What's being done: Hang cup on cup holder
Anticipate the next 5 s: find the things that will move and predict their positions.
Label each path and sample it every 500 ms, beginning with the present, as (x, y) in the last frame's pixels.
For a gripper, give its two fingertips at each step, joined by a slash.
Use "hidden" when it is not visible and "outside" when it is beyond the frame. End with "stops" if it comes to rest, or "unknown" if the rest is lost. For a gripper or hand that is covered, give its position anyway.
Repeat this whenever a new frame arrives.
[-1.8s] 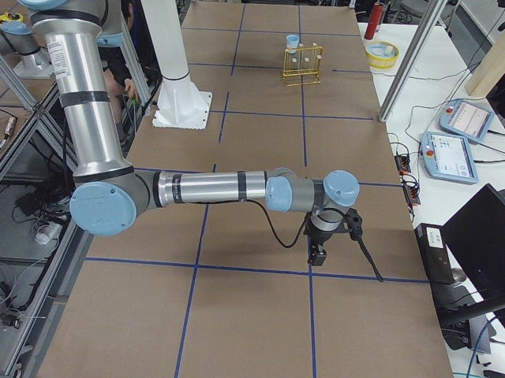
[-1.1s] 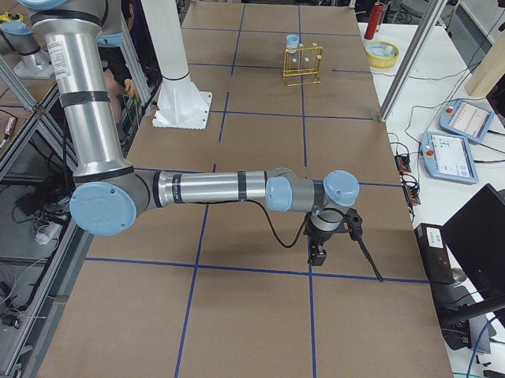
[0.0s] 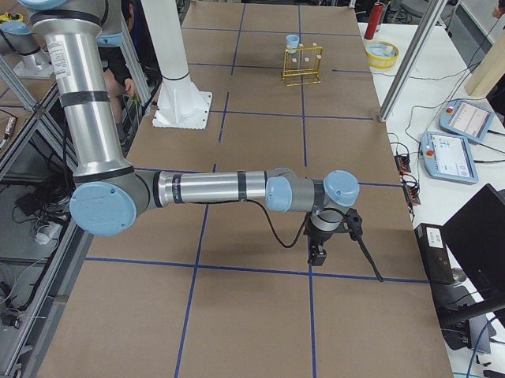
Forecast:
robot's left gripper: outside outside outside (303, 6)/(302, 13) (301, 16)/(300, 24) (294, 21)/(293, 29) (287, 22)/(288, 29) (284, 26)/(285, 32) (282, 30)/(283, 36) (282, 35)/(283, 42) (282, 39)/(284, 47)

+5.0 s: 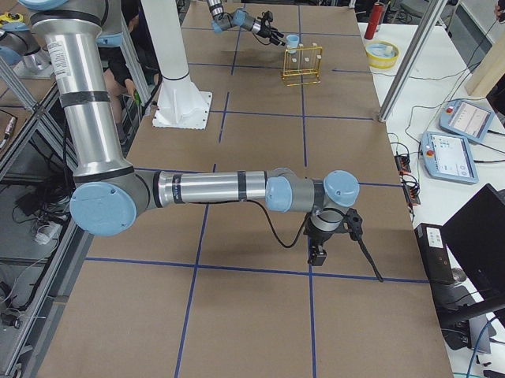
light blue cup: (292, 43) (292, 43) (292, 43) (292, 43) (293, 42) (293, 42) (292, 42) (292, 41) (292, 40) (291, 31) (290, 23)
robot's left gripper: (282, 39)/(284, 47) (283, 41)/(284, 48) (289, 40)/(291, 48) (293, 41)/(295, 49) (295, 40)/(298, 48) (294, 42)/(297, 49) (293, 44)/(296, 51) (293, 45)/(295, 51) (293, 42)/(295, 47) (292, 30)/(293, 37) (294, 22)/(292, 31)

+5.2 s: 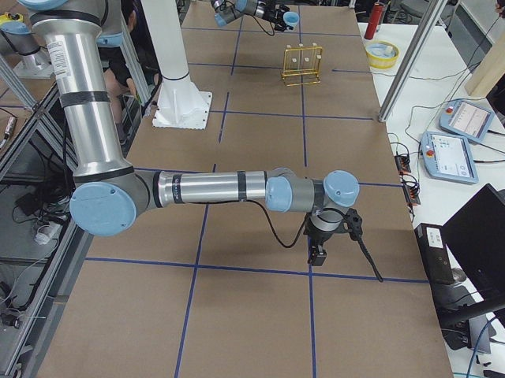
light blue cup: (290, 20) (290, 16) (290, 9) (288, 9) (284, 12) (283, 18) (284, 24) (284, 31) (286, 35) stops
robot's left gripper: (294, 21)/(292, 31) (296, 13)/(294, 25) (297, 3)/(295, 15) (293, 2)/(292, 11) (288, 11)/(287, 15) (288, 21)/(287, 24) (288, 28)/(287, 30) (289, 33)/(288, 35) (290, 36)/(288, 37) stops

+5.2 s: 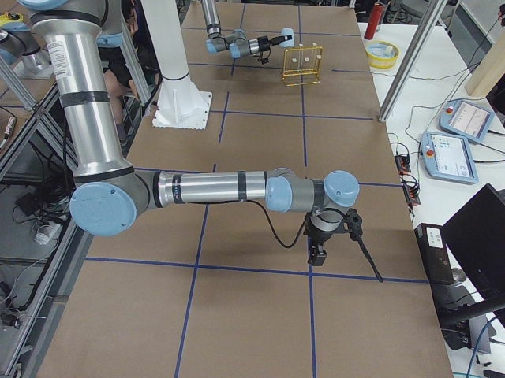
light blue cup: (286, 39) (287, 40) (288, 42) (288, 45) (289, 49) (290, 53) stops
robot's left gripper: (291, 41)/(290, 42) (292, 44)/(290, 45) (292, 45)/(290, 46) (292, 46)/(291, 46) (291, 46)/(289, 47) (291, 44)/(289, 46) (290, 34)/(288, 37) (286, 18)/(285, 26) (285, 10)/(285, 25) (285, 16)/(283, 33) (288, 24)/(282, 38)

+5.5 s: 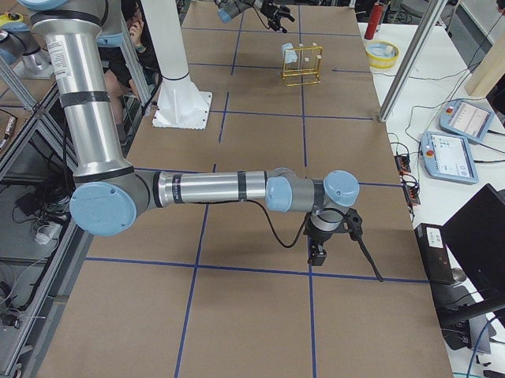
robot's left gripper: (293, 24)/(285, 35) (294, 22)/(286, 30) (290, 21)/(285, 29) (285, 13)/(283, 20) outside/(286, 6) outside stops

